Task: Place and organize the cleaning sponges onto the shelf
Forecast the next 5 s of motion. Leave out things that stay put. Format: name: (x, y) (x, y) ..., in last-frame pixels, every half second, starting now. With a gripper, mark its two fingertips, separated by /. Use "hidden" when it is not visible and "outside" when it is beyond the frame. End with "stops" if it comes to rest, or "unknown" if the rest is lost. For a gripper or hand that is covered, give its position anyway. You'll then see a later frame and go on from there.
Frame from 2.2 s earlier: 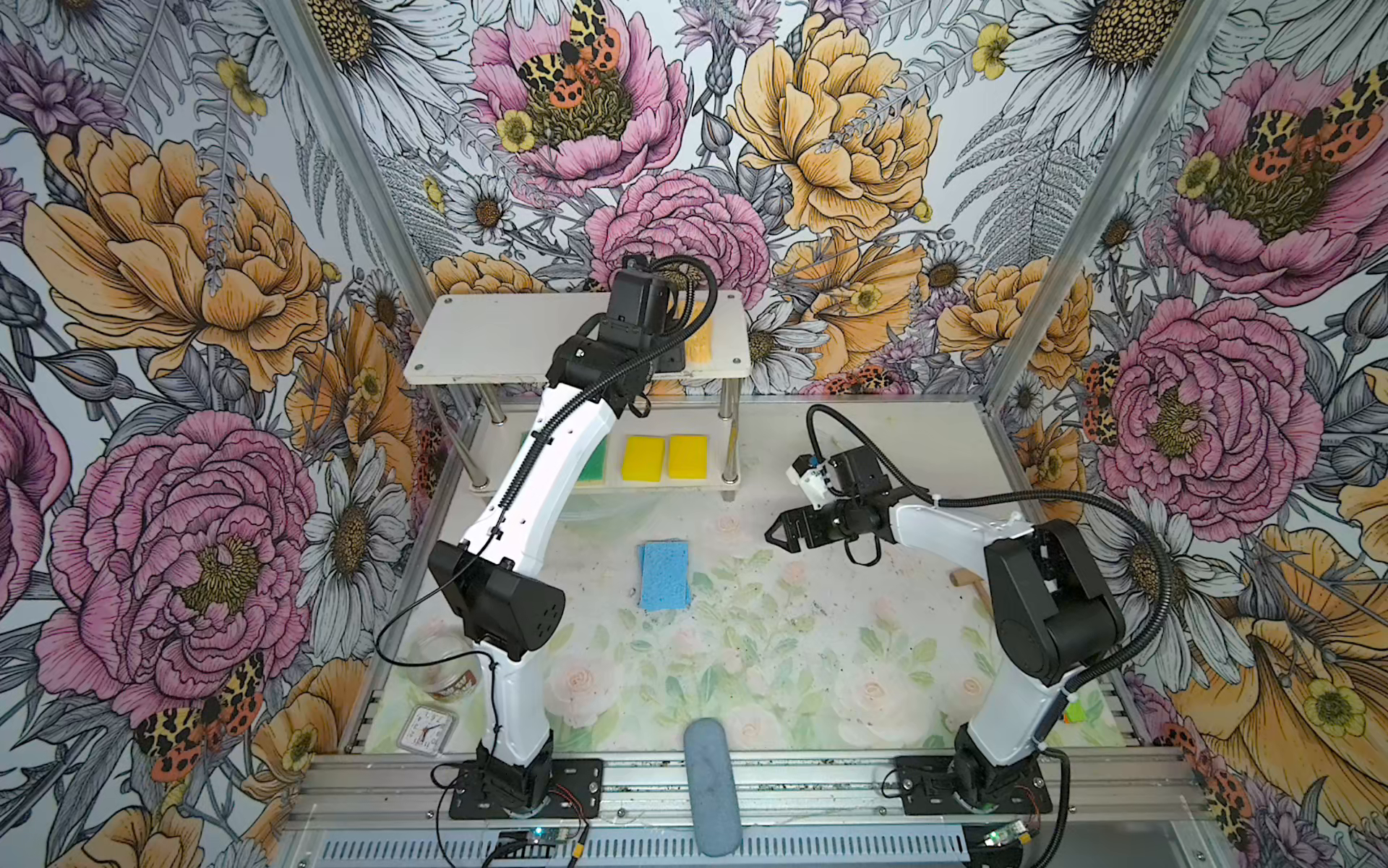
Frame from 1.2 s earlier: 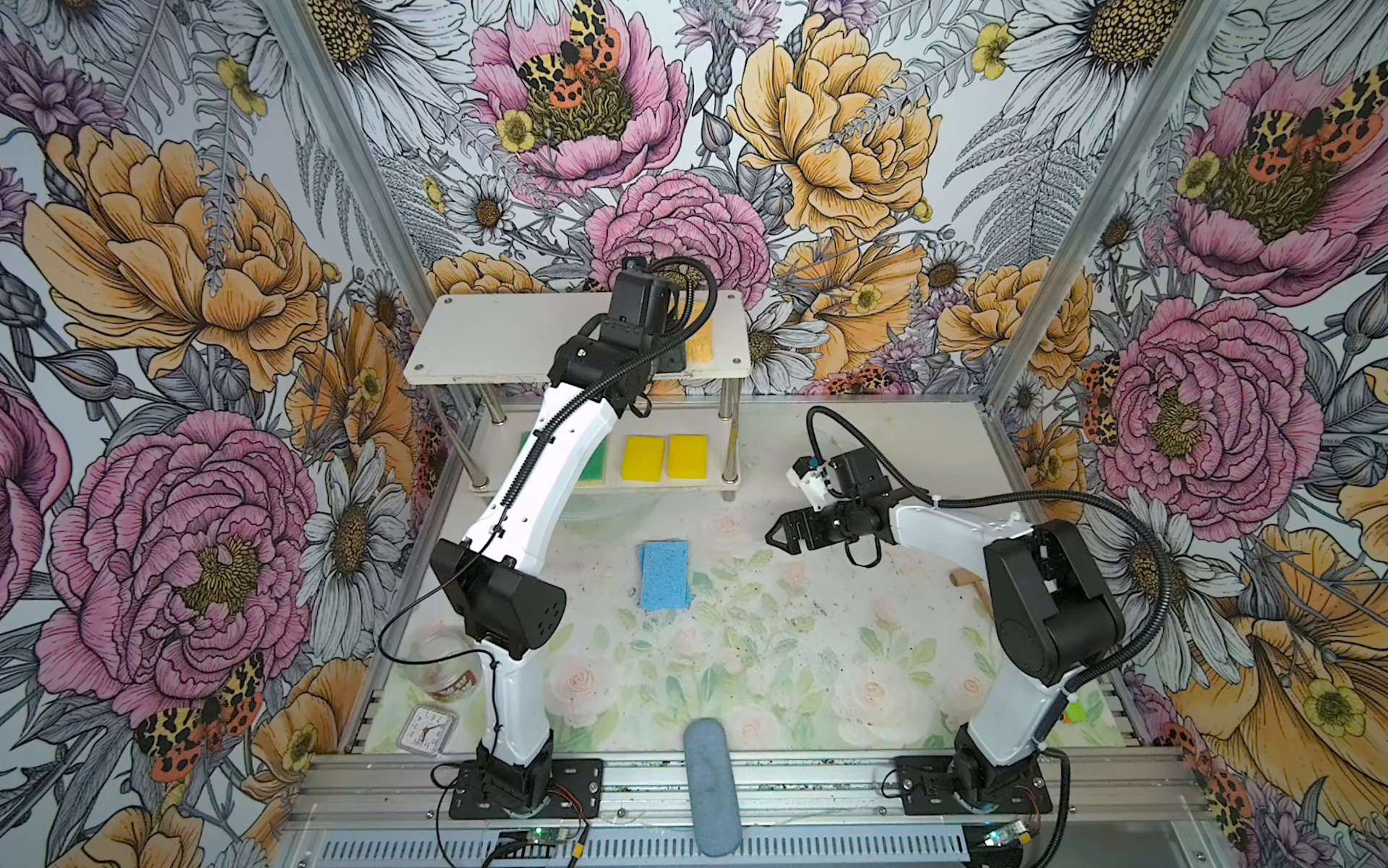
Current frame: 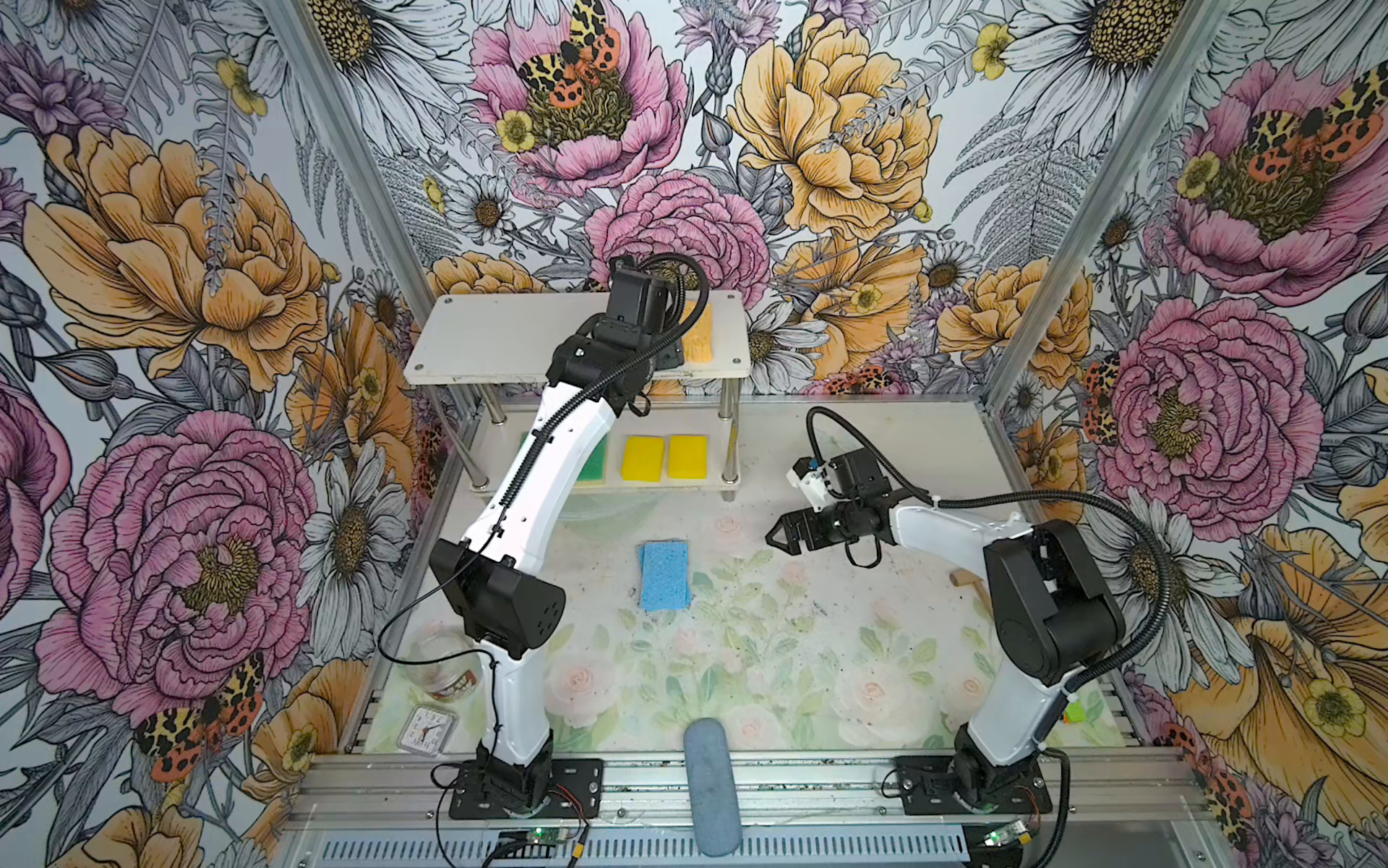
robot's left gripper: (620, 340)/(666, 333) (599, 349)/(663, 341) (597, 516)/(658, 506) (617, 560)/(673, 548) (637, 577)/(691, 571) (644, 585)/(696, 580) stops

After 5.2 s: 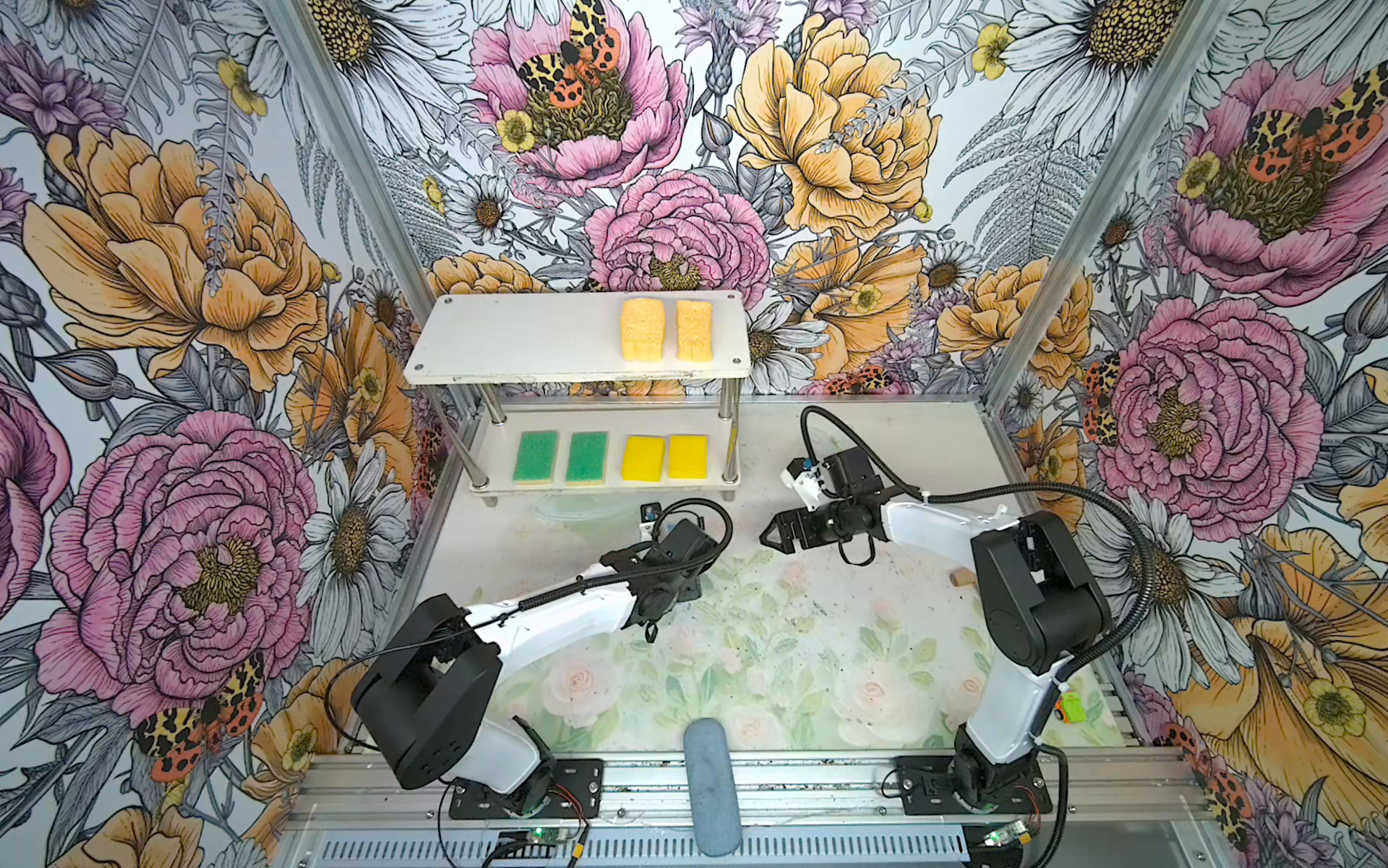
blue sponge: hidden hidden (555, 358) (552, 302) (554, 290) (563, 301) (566, 308) (570, 323) stops
robot's left gripper: (647, 578)/(685, 571) (607, 520)/(646, 510) (544, 420)/(586, 406) (538, 340)/(580, 331) (535, 326)/(575, 322) (543, 331)/(583, 328) (547, 336)/(588, 334) (544, 337)/(590, 333) (543, 337)/(591, 333) (539, 338)/(590, 331) (510, 338)/(578, 329)

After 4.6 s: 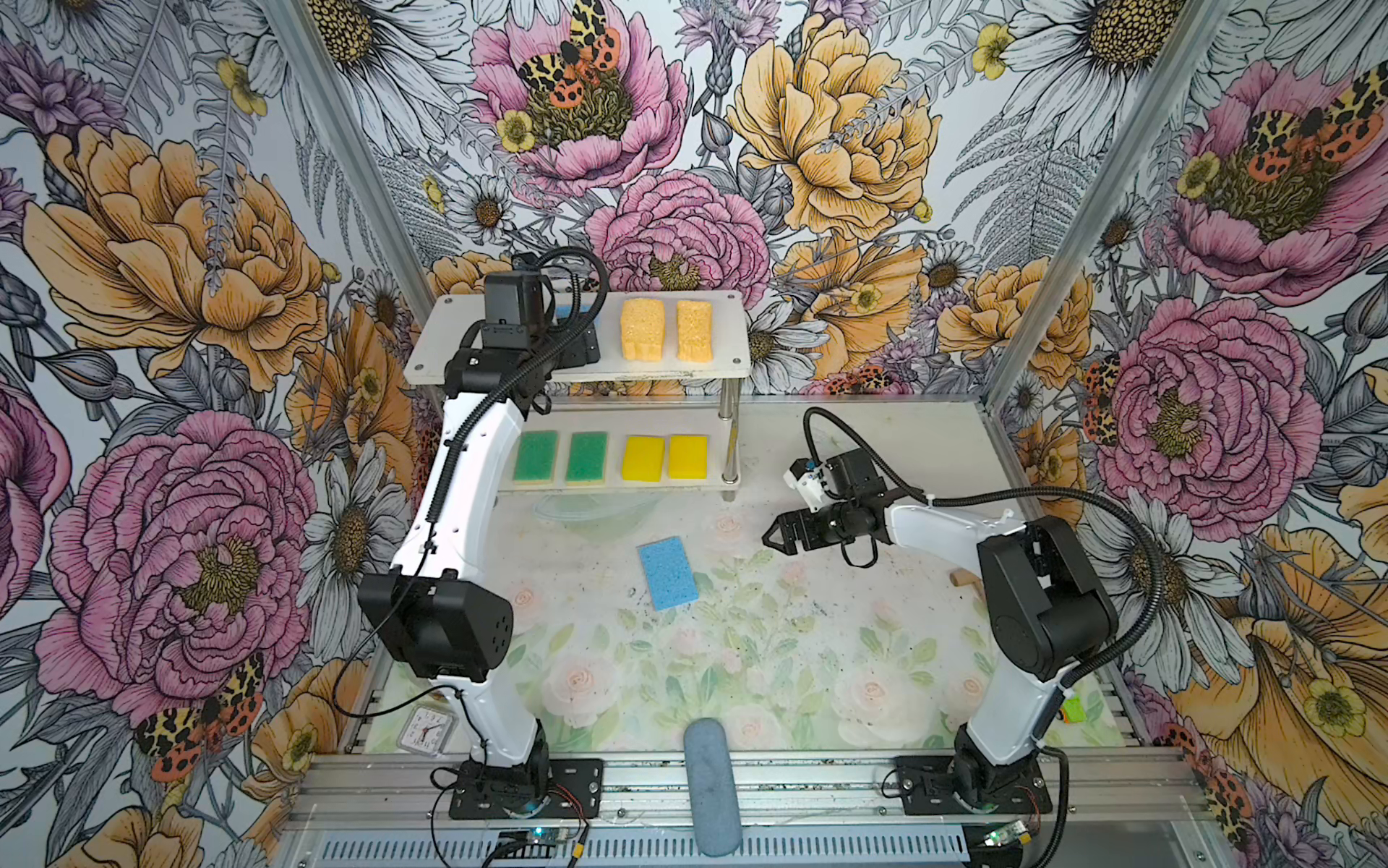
robot's left gripper: (537, 336)/(590, 329) (511, 348)/(580, 339) (547, 479)/(609, 467) (575, 564)/(628, 541) (606, 575)/(658, 554) (632, 572)/(683, 554) (644, 575)/(695, 560) (645, 586)/(695, 571) (648, 589)/(694, 575) (655, 587)/(685, 578) (661, 589)/(687, 584)

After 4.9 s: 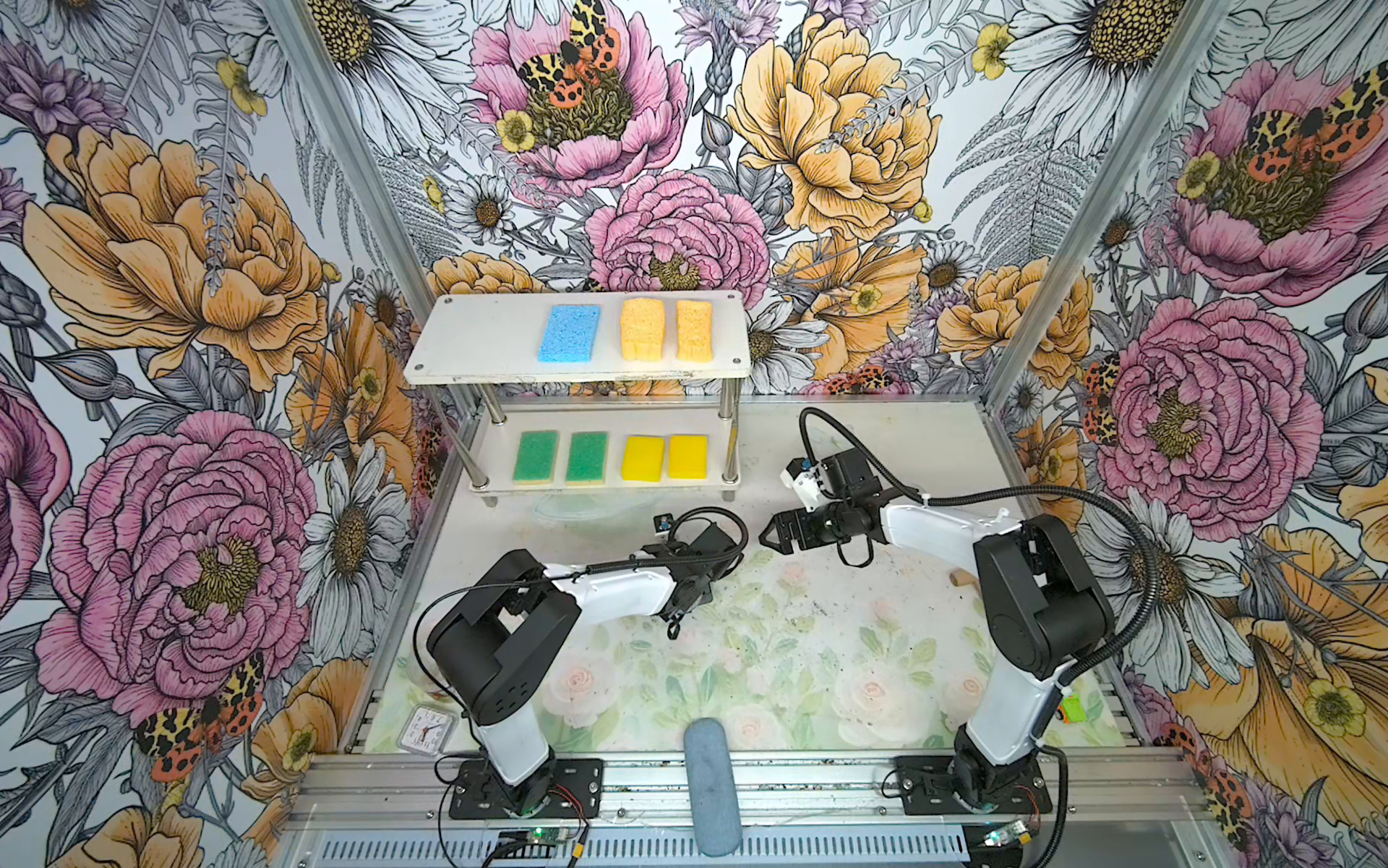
blue sponge: hidden (690, 547) hidden (588, 419) (535, 362) (483, 305) (472, 278) (486, 279) (496, 284) (501, 299) (503, 307)
robot's left gripper: (662, 590)/(688, 584) (661, 566)/(689, 564) (627, 508)/(659, 504) (565, 438)/(603, 433) (450, 352)/(497, 341) (435, 317)/(478, 308) (452, 310)/(492, 304) (467, 305)/(505, 301) (472, 307)/(512, 306) (478, 323)/(517, 323) (477, 328)/(519, 327)

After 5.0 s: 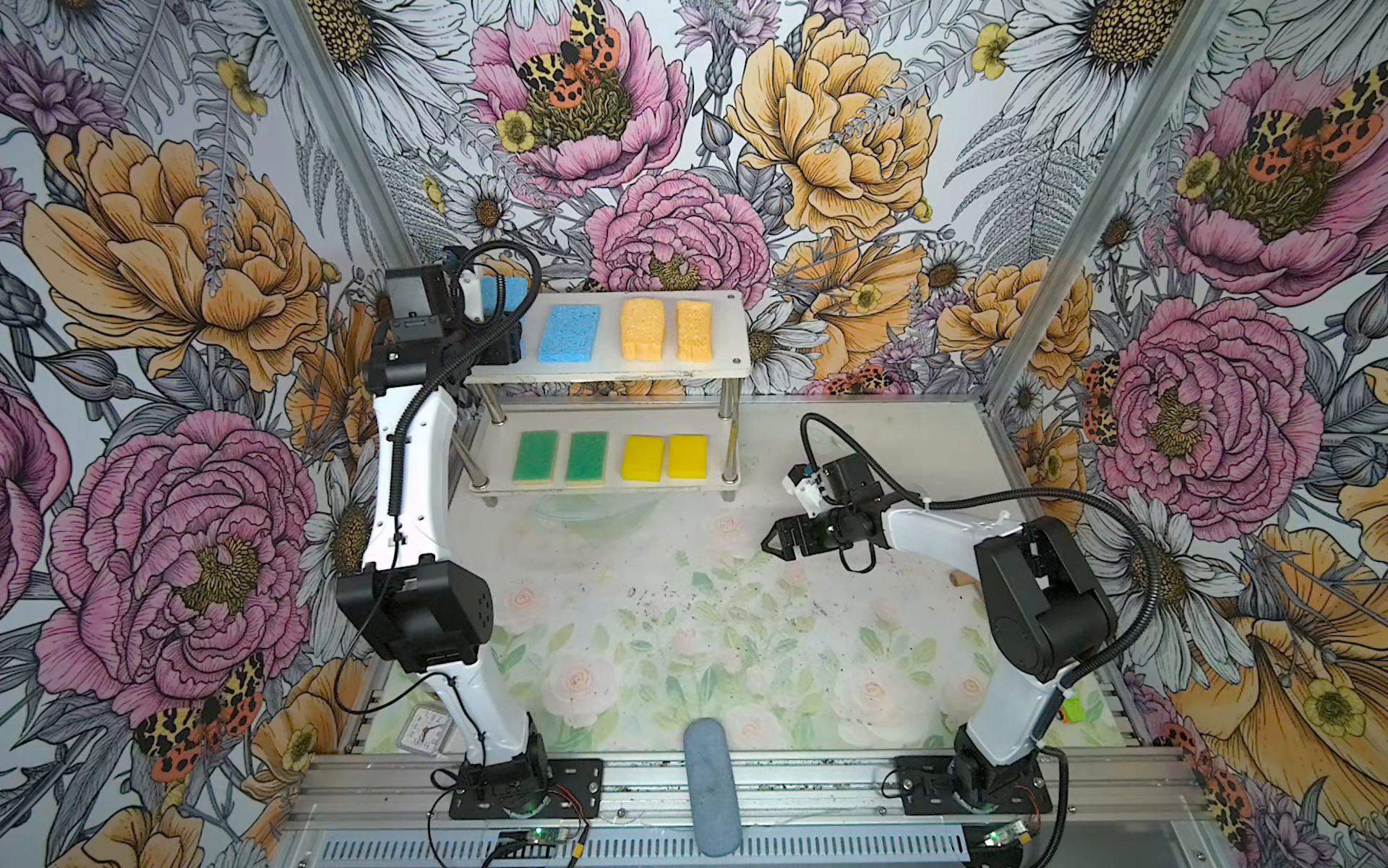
robot's left gripper: (477, 328)/(519, 327) (476, 333)/(521, 332) (477, 336)/(523, 334) (472, 337)/(528, 332) (463, 331)/(524, 326) (489, 371)/(554, 370) (543, 435)/(599, 433) (557, 475)/(614, 477) (540, 487)/(597, 489) (512, 497)/(570, 494) (522, 505)/(576, 501)
robot's right gripper: (764, 546)/(800, 539) (764, 548)/(801, 541) (765, 549)/(801, 541) (765, 549)/(802, 541) (768, 537)/(805, 529) (794, 512)/(834, 496) (831, 497)/(876, 481) (843, 482)/(890, 469) (875, 491)/(925, 485) (881, 502)/(931, 498) (892, 505)/(945, 505)

